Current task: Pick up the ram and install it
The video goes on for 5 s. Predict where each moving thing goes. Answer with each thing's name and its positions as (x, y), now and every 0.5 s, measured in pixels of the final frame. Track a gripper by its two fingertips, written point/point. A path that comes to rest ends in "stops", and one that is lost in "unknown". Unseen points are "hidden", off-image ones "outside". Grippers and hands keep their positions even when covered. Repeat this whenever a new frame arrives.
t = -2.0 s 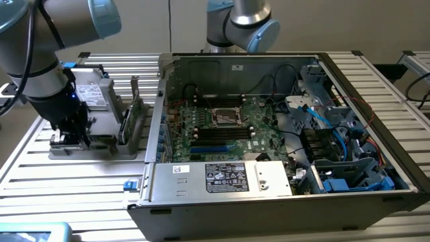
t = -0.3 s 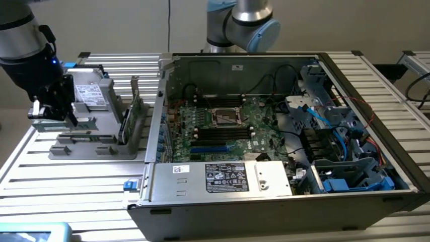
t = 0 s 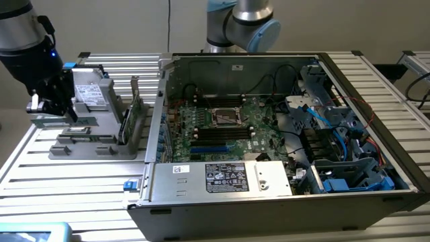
green RAM stick: (64, 122) (67, 115) (70, 106) (73, 97) (79, 88) (85, 79) (96, 76) (108, 74) (121, 73) (133, 73) (146, 73)
gripper: (72, 121)/(72, 122) (74, 113)/(74, 114) (78, 105)/(78, 106) (82, 96)/(82, 97) (87, 86)/(87, 87) (94, 76)/(94, 77) (105, 72)/(105, 73) (118, 71)/(118, 72) (131, 71)/(131, 72) (144, 71)/(143, 72) (156, 71)/(156, 72)

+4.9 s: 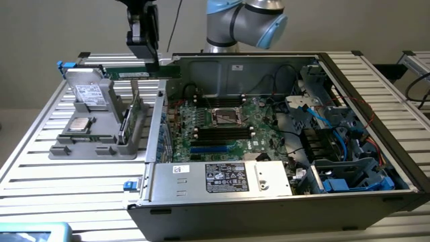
green RAM stick: (143, 73) (157, 74) (169, 75) (182, 77) (195, 78) (206, 78) (213, 78) (220, 78) (227, 79) stops
gripper: (154, 71)/(154, 72) (167, 72)/(167, 73) (180, 74)/(179, 75) (192, 75)/(192, 76) (204, 76)/(204, 77) (215, 77)/(216, 77) (227, 77)/(227, 78) (237, 78)/(237, 79) stops

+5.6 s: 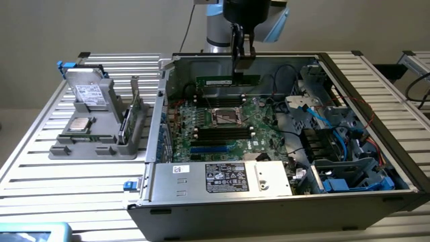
green RAM stick: (228, 81) (228, 83) (228, 85) (227, 87) (227, 89) (227, 89) (227, 88) (227, 89) (227, 89) stops
gripper: (237, 79)/(237, 80) (236, 81)/(237, 82) (236, 83)/(236, 84) (236, 86)/(236, 86) (236, 87)/(236, 88) (235, 87)/(236, 88) (235, 87)/(235, 87) (235, 86)/(235, 87) (235, 87)/(235, 88) stops

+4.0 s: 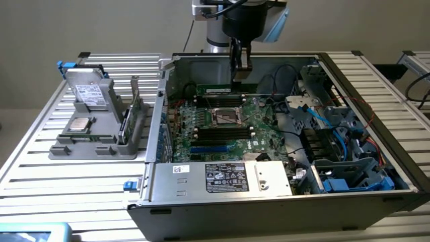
green RAM stick: (227, 89) (227, 91) (227, 92) (226, 93) (227, 96) (227, 98) (227, 101) (227, 103) (227, 105) stops
gripper: (235, 87)/(235, 88) (235, 89)/(235, 90) (235, 90)/(235, 91) (235, 92)/(235, 93) (235, 93)/(235, 94) (235, 96)/(235, 97) (235, 99)/(235, 100) (235, 102)/(235, 103) (235, 105)/(235, 105) stops

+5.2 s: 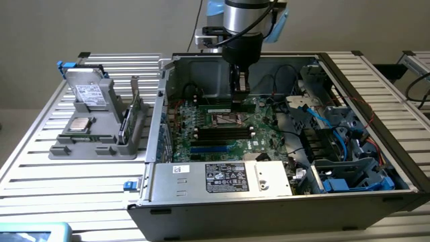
green RAM stick: (227, 109) (227, 111) (227, 113) (227, 114) (227, 115) (227, 117) (227, 118) (227, 119) stops
gripper: (235, 108)/(235, 108) (234, 109)/(235, 110) (234, 111)/(234, 112) (234, 112)/(234, 113) (234, 114)/(234, 115) (234, 115)/(234, 116) (234, 116)/(234, 117) (234, 117)/(234, 118) stops

